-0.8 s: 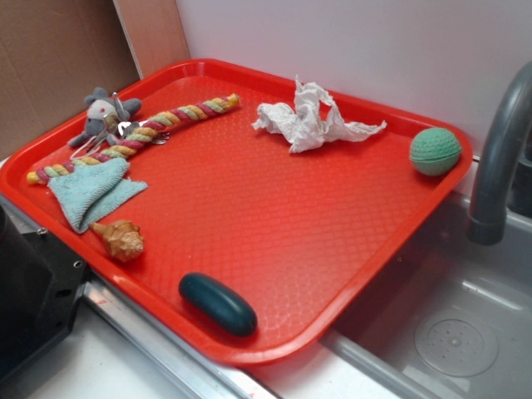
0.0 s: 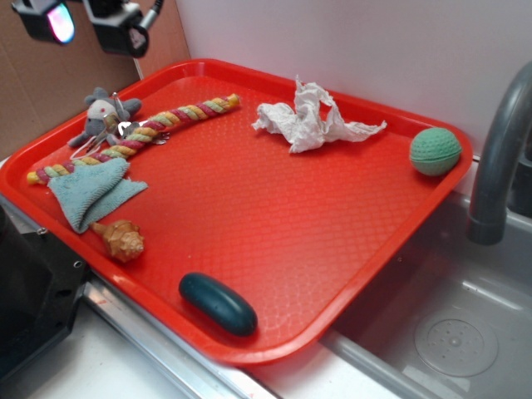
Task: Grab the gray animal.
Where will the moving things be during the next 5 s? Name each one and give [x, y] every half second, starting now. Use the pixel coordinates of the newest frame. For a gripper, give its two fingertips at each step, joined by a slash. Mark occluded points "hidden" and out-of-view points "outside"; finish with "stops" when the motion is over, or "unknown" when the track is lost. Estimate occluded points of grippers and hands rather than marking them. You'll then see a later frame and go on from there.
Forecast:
gray plush animal: [103, 117] [103, 117] [103, 117] [103, 117] [103, 117] [108, 98] [116, 65] [129, 41] [162, 74] [187, 121] [187, 121]
bunch of metal keys: [134, 131] [134, 131] [134, 131] [134, 131] [134, 131] [135, 123] [138, 110] [146, 99] [151, 134] [151, 176] [150, 176]
robot's right gripper: [60, 38]/[120, 49] [61, 95]/[123, 82] [72, 89]/[128, 75] [87, 96]/[140, 85] [80, 113]/[133, 106] [97, 125]/[134, 120] [115, 64]/[151, 66] outside/[162, 5] [132, 64]/[175, 76] [125, 65]/[179, 78] [162, 88]/[197, 110]

